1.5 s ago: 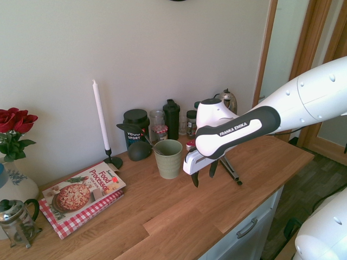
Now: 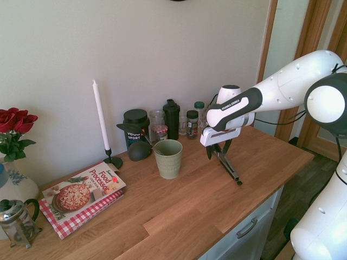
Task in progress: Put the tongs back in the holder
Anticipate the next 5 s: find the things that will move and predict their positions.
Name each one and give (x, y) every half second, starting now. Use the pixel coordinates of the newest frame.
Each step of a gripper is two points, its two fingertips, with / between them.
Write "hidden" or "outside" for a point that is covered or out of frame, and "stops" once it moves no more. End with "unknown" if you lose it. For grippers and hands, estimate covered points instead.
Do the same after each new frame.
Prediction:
metal tongs with black tips: (223, 161) (223, 161) (223, 161) (218, 155) (212, 149) (204, 141) (186, 132) (168, 123) (167, 128) (165, 135) (156, 134)
robot gripper: (210, 159)/(224, 154) (208, 159)/(221, 154) (207, 158)/(218, 153) (205, 151)/(213, 146) (203, 142)/(209, 139) (197, 133)/(201, 131) (179, 123)/(183, 121) (161, 113)/(165, 110) (160, 118)/(165, 115) (161, 122)/(169, 118) (174, 125)/(187, 117)

